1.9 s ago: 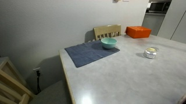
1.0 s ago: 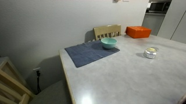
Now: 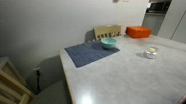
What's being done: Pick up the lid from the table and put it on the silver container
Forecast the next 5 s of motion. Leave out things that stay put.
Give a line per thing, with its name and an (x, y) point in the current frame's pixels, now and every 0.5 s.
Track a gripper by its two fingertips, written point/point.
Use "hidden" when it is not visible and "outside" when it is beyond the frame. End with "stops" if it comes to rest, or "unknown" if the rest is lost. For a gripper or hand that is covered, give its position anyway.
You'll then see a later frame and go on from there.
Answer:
gripper: outside outside outside outside outside outside outside (185, 13)/(177, 14) (183, 13)/(174, 14) (175, 29)/(166, 30) (168, 34)/(160, 36)

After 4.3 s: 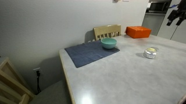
round silver lid: (154, 49) (154, 49) (154, 49) (154, 49) (154, 49) (154, 49) (154, 49) (154, 49) (154, 49) (155, 46) (156, 43)
gripper: (177, 25)/(169, 26) (169, 33)/(161, 34) (167, 34)/(160, 36) (164, 38)/(157, 39) (163, 44)/(156, 46) (161, 49)/(154, 51) (159, 49)/(152, 51) (157, 48)/(153, 50) (157, 48)/(153, 50) (156, 47)/(153, 50) (157, 41)/(153, 44)

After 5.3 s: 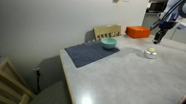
round silver lid: (157, 42) (163, 42) (167, 47) (164, 51) (160, 48) (159, 48) (157, 48) (153, 43) (151, 43) (152, 47) (152, 48)
gripper: (159, 40)/(155, 43) (166, 41)/(164, 43) (168, 46)/(166, 49) (164, 50)/(163, 55) (159, 45)/(158, 50) (159, 47)/(158, 51) (157, 46)/(156, 50) (153, 40)/(151, 43) (152, 43)/(151, 46) (152, 46)/(150, 49) (153, 47)/(151, 50)

